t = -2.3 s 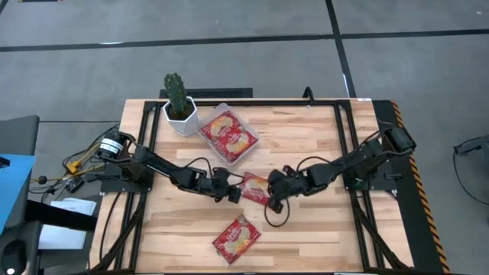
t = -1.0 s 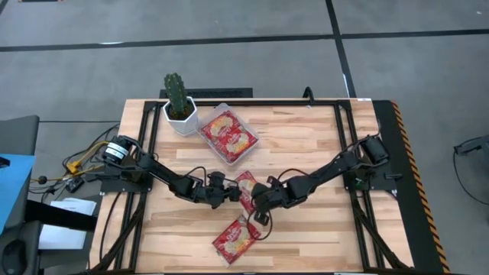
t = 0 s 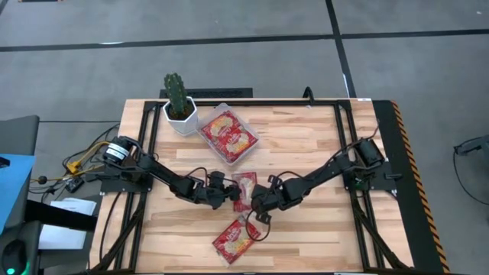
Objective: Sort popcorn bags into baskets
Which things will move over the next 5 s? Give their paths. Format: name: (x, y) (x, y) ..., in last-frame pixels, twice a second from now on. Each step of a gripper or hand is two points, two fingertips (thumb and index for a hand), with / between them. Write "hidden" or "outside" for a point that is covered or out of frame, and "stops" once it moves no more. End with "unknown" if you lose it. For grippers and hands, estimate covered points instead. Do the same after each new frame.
red popcorn bag: (244, 192) (239, 170) (233, 147) (227, 125) (227, 129) (228, 132) stops
red popcorn bag: (236, 240) (236, 240) (236, 240) (236, 240) (236, 240) (236, 240) (236, 240) (235, 240) (233, 241) (233, 241) (238, 223)
robot's left gripper: (236, 190)/(242, 190) (240, 196)/(241, 196) (248, 183)/(248, 183) (220, 121)/(220, 121) (215, 121)/(216, 121) (210, 107)/(215, 114) (219, 176)/(223, 183) (214, 221)/(218, 228) (223, 232)/(228, 238) (229, 234)/(233, 237) (241, 225)/(241, 225)
robot's right gripper: (259, 200)/(259, 200) (259, 199)/(259, 199) (285, 163)/(285, 163) (289, 155)/(290, 155) (290, 158)/(290, 158) (291, 158)/(291, 157) (288, 181)/(288, 180) (263, 227)/(263, 227) (260, 241)/(260, 241) (248, 234)/(248, 234) (262, 209)/(262, 209)

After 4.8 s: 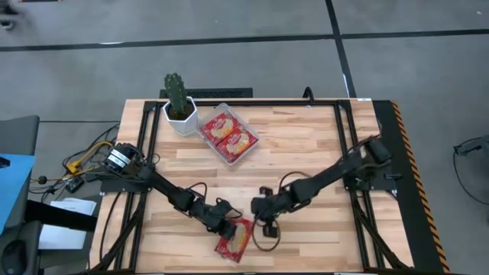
red popcorn bag: (235, 240) (245, 188) (229, 135) stops
robot's left gripper: (235, 232)/(236, 232) (244, 188)/(244, 188) (227, 129)/(227, 129) (230, 135)/(231, 135) (232, 133)/(234, 137) (236, 120)/(240, 125) (225, 110)/(230, 117) (214, 130)/(217, 143) (195, 149)/(196, 159) (179, 146)/(179, 154) (191, 167)/(189, 174)
robot's right gripper: (254, 222)/(254, 221) (279, 174)/(279, 174) (285, 161)/(285, 160) (285, 162)/(285, 160) (285, 162)/(285, 160) (282, 161)/(282, 161) (295, 162)/(295, 160) (331, 128)/(331, 127) (342, 126)/(342, 125) (331, 134)/(331, 133) (310, 149)/(311, 148)

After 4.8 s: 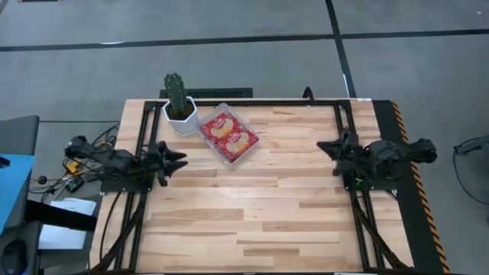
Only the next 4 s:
human hand: outside outside outside outside (1, 260)/(18, 246) (3, 254)/(22, 246) (5, 249)/(26, 246) stops
robot's left gripper: (187, 154)/(187, 162) (189, 182)/(185, 191) (187, 189)/(182, 197) stops
robot's right gripper: (318, 143)/(318, 142) (308, 151)/(308, 149) stops

